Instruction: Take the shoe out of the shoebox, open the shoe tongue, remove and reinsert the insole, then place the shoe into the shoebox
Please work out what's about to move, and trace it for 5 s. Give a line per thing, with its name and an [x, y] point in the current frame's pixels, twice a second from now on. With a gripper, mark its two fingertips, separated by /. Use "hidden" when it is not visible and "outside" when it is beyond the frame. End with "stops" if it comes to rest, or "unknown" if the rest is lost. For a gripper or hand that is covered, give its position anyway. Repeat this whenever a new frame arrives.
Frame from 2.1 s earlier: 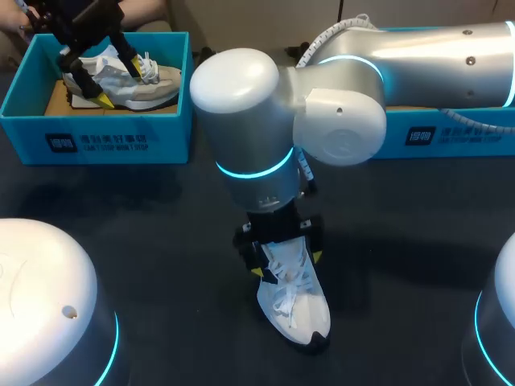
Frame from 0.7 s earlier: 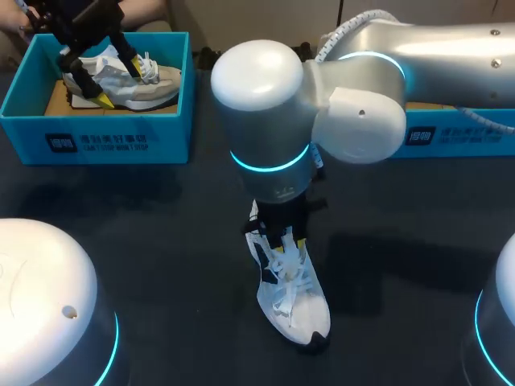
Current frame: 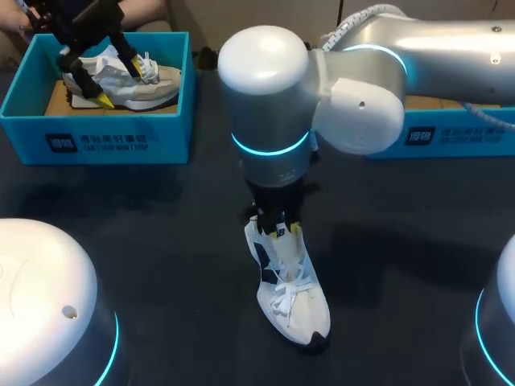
white sneaker with black accents: [288, 275] [288, 275] [288, 275] [288, 275] [288, 275] [288, 275] [288, 275] [288, 275] [289, 274] [292, 269] [296, 262]
robot's right gripper: [276, 236]/[287, 231] [273, 230]/[289, 220] [254, 221]/[277, 185] [260, 219]/[262, 179] [259, 211]/[252, 173] [267, 214]/[254, 179] [270, 218]/[256, 185] [271, 221]/[257, 189] [265, 216]/[259, 202] [263, 211]/[261, 206] [278, 192]/[276, 186]

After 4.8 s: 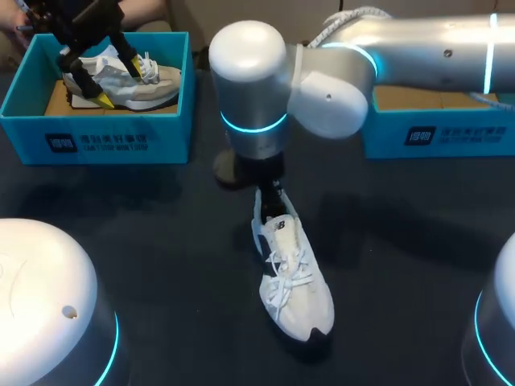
white sneaker with black accents: [294, 266] [300, 255] [312, 237] [353, 193] [394, 148] [429, 107] [465, 66] [483, 44] [488, 35] [481, 34] [464, 32]
robot's right gripper: [270, 202]/[268, 196] [283, 177]/[282, 171] [290, 171]/[288, 164] [338, 108]/[335, 102] [363, 88]/[360, 82] [405, 44]/[402, 38] outside outside outside outside outside

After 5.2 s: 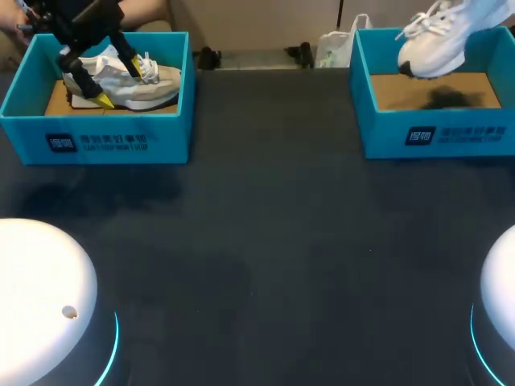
white sneaker with black accents: [456, 29] [450, 25] [449, 20] [450, 18] [451, 29] [450, 42] [449, 50] [449, 58] [450, 65] [451, 72] [452, 84]
robot's right gripper: outside outside outside outside outside outside [513, 41]/outside outside [513, 57]/outside [512, 72]/outside outside

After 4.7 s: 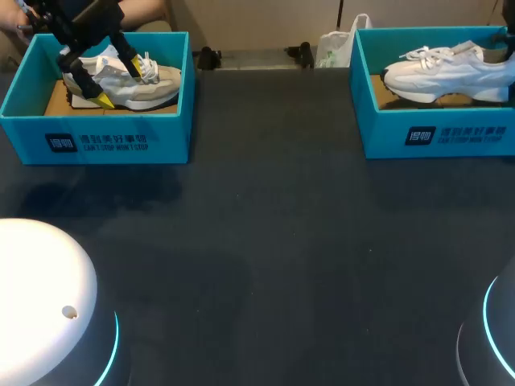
white sneaker with black accents: [451, 75] [452, 89] [452, 94] [449, 101] [447, 106] stops
robot's right gripper: [513, 75]/outside outside outside [511, 106]/outside [506, 115]/[513, 114] [502, 120]/[508, 119] [492, 117]/outside [483, 101]/outside [485, 79]/outside [480, 93]/outside [478, 102]/outside

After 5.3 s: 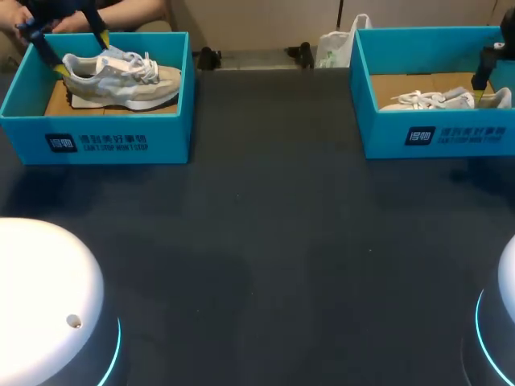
robot's left gripper: [103, 50]/[70, 75] [99, 39]/[62, 59] [74, 37]/[35, 44] [76, 36]/[39, 38] [75, 46]/[39, 47] [78, 61]/[43, 61] [83, 68]/[48, 69] [85, 76]/[54, 78] [86, 84]/[59, 85] [74, 87]/[66, 87] [70, 83]/[63, 84]

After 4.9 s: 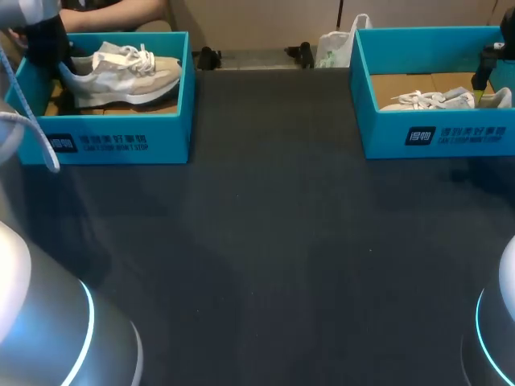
beige and white sneaker: [120, 77] [112, 49] [104, 22] [102, 7] [116, 24] [153, 63] [191, 101] [229, 142] [269, 198] [299, 236] [315, 248]
robot's left gripper: [71, 86]/[65, 87] [60, 61]/[54, 62] [51, 33]/[44, 34] [39, 15]/[31, 16] [53, 38]/[44, 39] [64, 58]/[54, 59] [103, 102]/[94, 102] [144, 134]/[135, 134] [183, 186]/[173, 185] [218, 226]/[209, 224] [237, 242]/[228, 241]

